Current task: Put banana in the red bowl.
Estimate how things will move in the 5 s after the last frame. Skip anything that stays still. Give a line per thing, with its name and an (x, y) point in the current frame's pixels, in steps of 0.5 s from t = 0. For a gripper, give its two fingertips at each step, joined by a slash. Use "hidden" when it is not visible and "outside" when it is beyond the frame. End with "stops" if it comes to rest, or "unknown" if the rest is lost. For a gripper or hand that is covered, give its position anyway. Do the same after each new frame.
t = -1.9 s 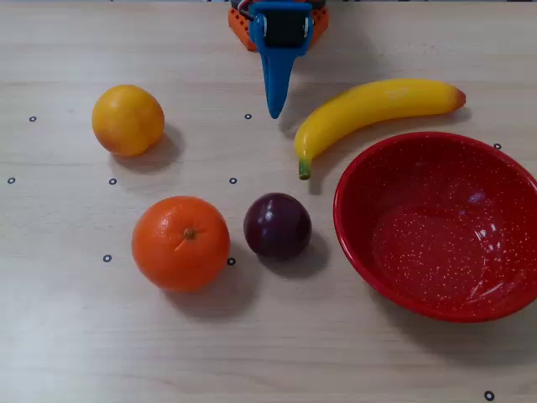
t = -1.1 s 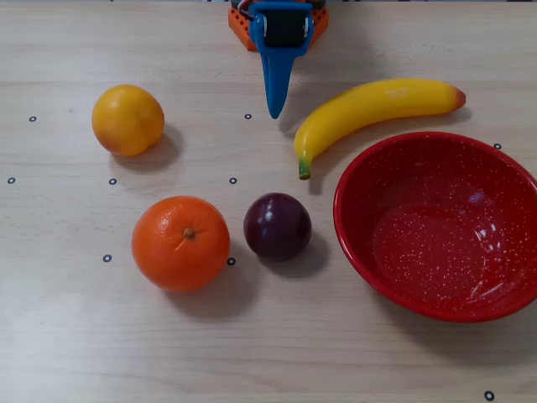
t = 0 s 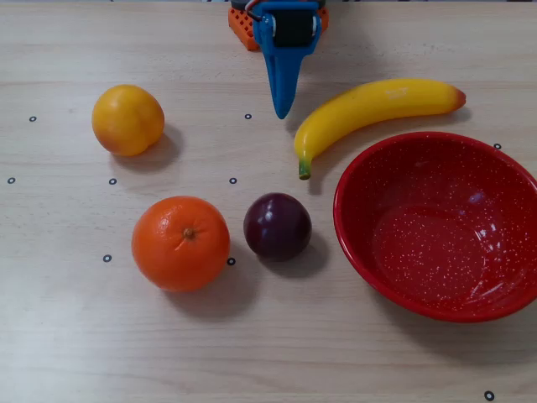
blue robot gripper: (280, 116)/(282, 118) (280, 90)/(283, 91) (279, 49)/(294, 55) (310, 41)/(356, 50) (310, 53)/(363, 73) (323, 52)/(370, 89) (337, 59)/(381, 110) (346, 75)/(389, 131) (344, 84)/(382, 140) (345, 93)/(376, 143) (347, 102)/(369, 146)

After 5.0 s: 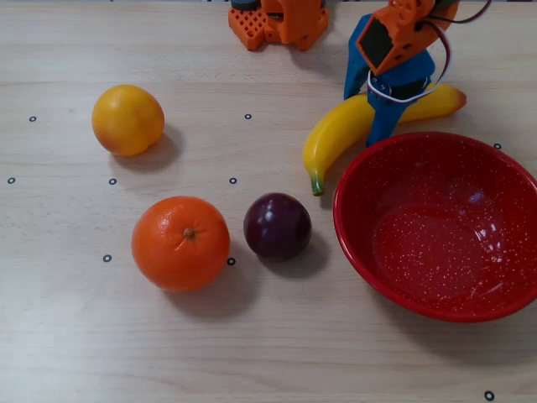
yellow banana: (373, 118) (373, 119) (373, 119) (371, 119) (363, 116) (343, 97) (345, 83) (378, 67) (411, 51) (458, 70) (489, 141)
blue robot gripper: (347, 102)/(369, 146) (346, 102)/(366, 144) (345, 102)/(365, 144) (342, 105)/(364, 144) (335, 101)/(357, 140) (318, 78)/(336, 120) (320, 63)/(340, 106) (341, 53)/(372, 95) (362, 42)/(404, 83) (399, 66)/(452, 105) (432, 141)/(493, 177)

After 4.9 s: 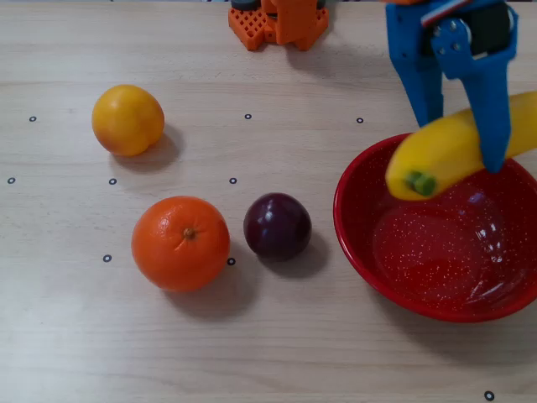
yellow banana: (493, 133) (474, 170) (462, 188) (449, 209) (450, 211) (454, 207) (454, 205) (454, 202) stops
blue robot gripper: (433, 134)/(494, 171) (428, 170)/(487, 202) (420, 189)/(481, 212) (407, 204)/(470, 223) (403, 211)/(470, 229) (409, 208)/(443, 214) (380, 165)/(388, 164) (327, 99)/(332, 100) (281, 49)/(284, 50) (275, 80)/(277, 81) (272, 110)/(274, 111)

